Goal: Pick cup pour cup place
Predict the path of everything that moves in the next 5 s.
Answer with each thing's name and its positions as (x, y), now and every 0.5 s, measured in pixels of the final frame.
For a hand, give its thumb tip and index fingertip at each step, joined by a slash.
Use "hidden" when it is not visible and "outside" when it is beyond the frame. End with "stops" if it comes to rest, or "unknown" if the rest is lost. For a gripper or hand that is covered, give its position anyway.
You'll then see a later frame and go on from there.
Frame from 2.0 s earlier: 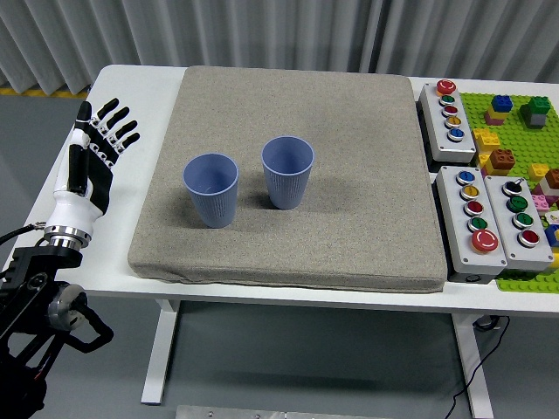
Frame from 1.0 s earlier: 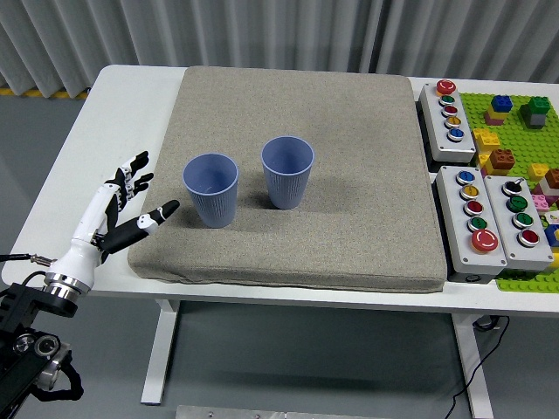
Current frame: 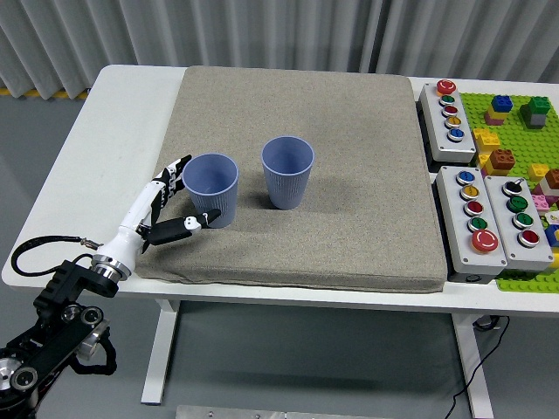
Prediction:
blue ribbed plastic cup: (212, 189) (212, 189) (212, 189) (212, 189) (212, 189) (211, 190) (212, 193) (212, 164) (233, 133) (240, 126) (248, 123)
white and black robot hand: (218, 212)/(190, 156) (229, 202)/(200, 147) (234, 200)/(206, 147) (237, 199)/(209, 146) (238, 197)/(209, 146) (237, 193)/(216, 154) (238, 194)/(215, 160) (239, 175)/(216, 132) (257, 161)/(240, 105) (262, 159)/(256, 99) (265, 157)/(267, 96)

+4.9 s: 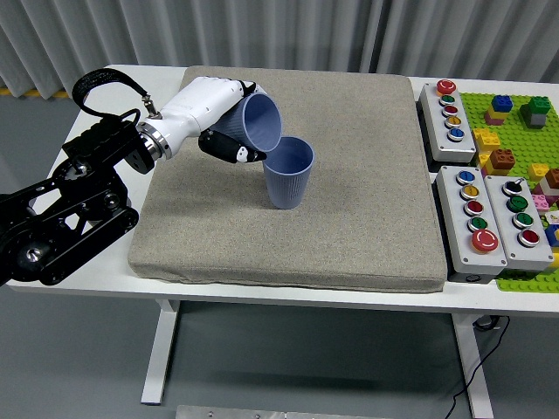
blue ribbed plastic cup: (247, 122) (250, 127) (244, 125) (250, 125) (254, 125) (257, 124) (260, 122) (263, 120) (264, 116) (263, 109) (230, 89)
white and black robot hand: (266, 156)/(266, 94) (263, 162)/(272, 102) (255, 160)/(267, 100) (260, 160)/(274, 100) (262, 160)/(279, 101) (264, 159)/(282, 102) (265, 157)/(285, 102) (266, 155)/(289, 100) (267, 152)/(291, 96) (269, 145)/(286, 88) (254, 116)/(241, 59)

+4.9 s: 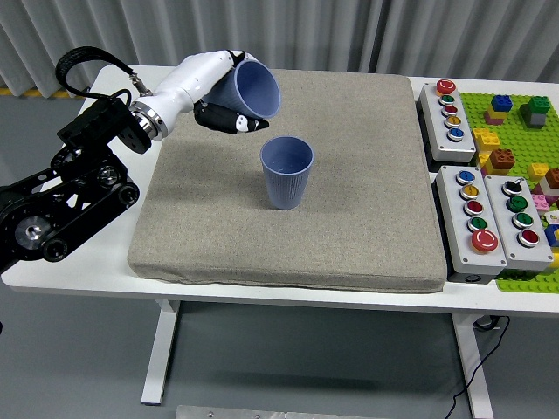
blue ribbed plastic cup: (245, 90) (174, 87) (169, 113) (190, 161) (193, 174) (199, 182) (203, 185) stops
white and black robot hand: (267, 124)/(259, 61) (203, 82)/(169, 50) (201, 109)/(158, 79) (219, 156)/(182, 128) (223, 171)/(187, 142) (227, 179)/(193, 150) (229, 181)/(199, 150) (229, 185)/(200, 152) (231, 195)/(196, 157) (229, 201)/(190, 152) (206, 187)/(163, 132)

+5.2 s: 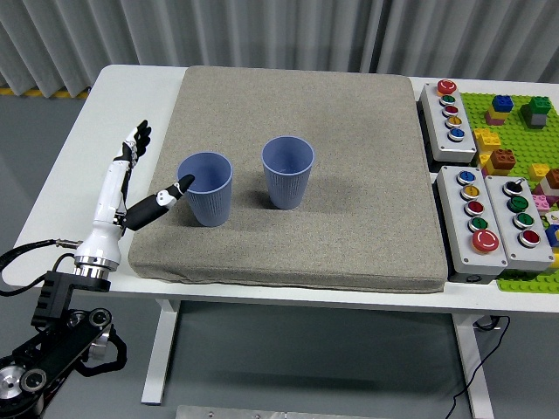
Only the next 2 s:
white and black robot hand: (192, 177)/(146, 121) (150, 110)/(152, 107) (112, 110)/(145, 111) (108, 112)/(146, 111) (110, 109)/(149, 108)

